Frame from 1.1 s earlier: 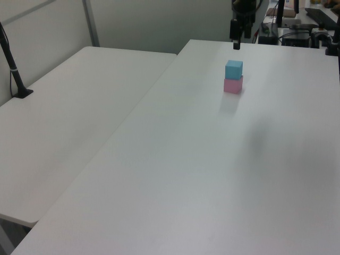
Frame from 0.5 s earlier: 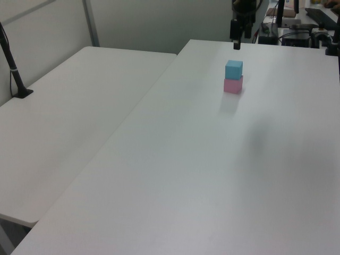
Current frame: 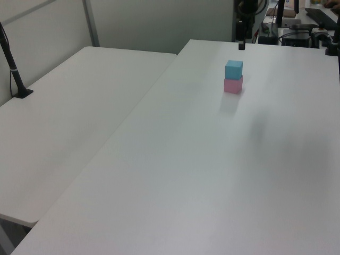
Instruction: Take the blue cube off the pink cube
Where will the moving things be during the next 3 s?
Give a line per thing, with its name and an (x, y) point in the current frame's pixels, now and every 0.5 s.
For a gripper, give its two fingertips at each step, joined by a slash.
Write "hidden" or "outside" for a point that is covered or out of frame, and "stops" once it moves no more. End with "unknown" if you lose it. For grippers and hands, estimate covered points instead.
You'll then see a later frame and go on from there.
blue cube: (234, 70) (234, 70) (234, 70) (234, 70) (233, 70) (225, 79) (216, 89)
gripper: (249, 39)/(242, 50) (247, 50)/(240, 60) (241, 62)/(235, 72) (241, 61)/(235, 72) (239, 63)/(233, 73) (230, 67)/(226, 73) (217, 99)/(214, 107)

